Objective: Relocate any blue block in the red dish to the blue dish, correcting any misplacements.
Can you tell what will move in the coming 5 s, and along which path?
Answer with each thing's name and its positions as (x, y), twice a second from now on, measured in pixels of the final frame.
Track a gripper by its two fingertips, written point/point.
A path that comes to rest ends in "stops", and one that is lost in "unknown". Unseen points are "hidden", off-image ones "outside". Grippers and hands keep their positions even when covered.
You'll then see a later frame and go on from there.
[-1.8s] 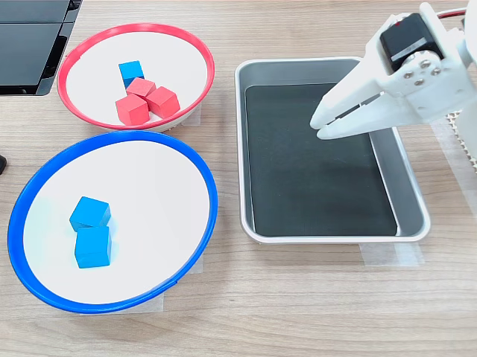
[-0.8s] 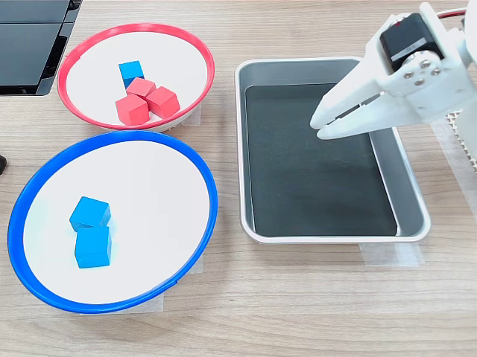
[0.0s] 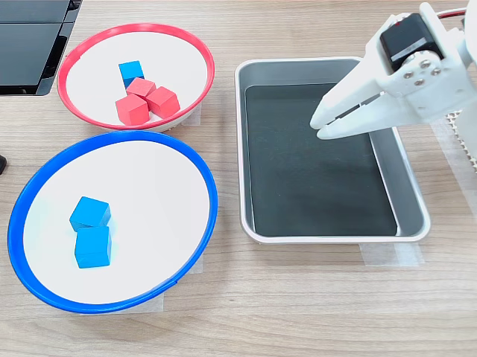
blue cube: (132, 74) (132, 74) (132, 74) (132, 74) (132, 74) (132, 74) (132, 74) (132, 74) (132, 74) (133, 74) (131, 65)
gripper: (324, 134)/(324, 134) (324, 134)/(324, 134) (324, 134)/(324, 134) (321, 132)/(321, 132) (268, 27)/(268, 27) (153, 21)/(153, 21) (163, 47)/(154, 47) (142, 61)/(116, 61) (143, 75)/(118, 76) (145, 85)/(123, 86) (140, 83)/(139, 83)

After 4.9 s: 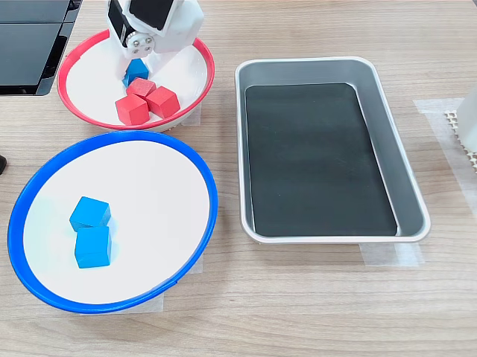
blue cube: (136, 73) (110, 33) (143, 97) (152, 149) (152, 189) (142, 210) (123, 215) stops
gripper: (141, 83)/(138, 83) (113, 39)/(112, 39) (140, 109)/(139, 109) (173, 163)/(172, 163) (170, 209)/(169, 210) (162, 218)/(148, 222) (155, 175)/(132, 180) (169, 60)/(169, 60) (284, 104)/(283, 103) (308, 126)/(308, 126) (314, 131)/(314, 130)

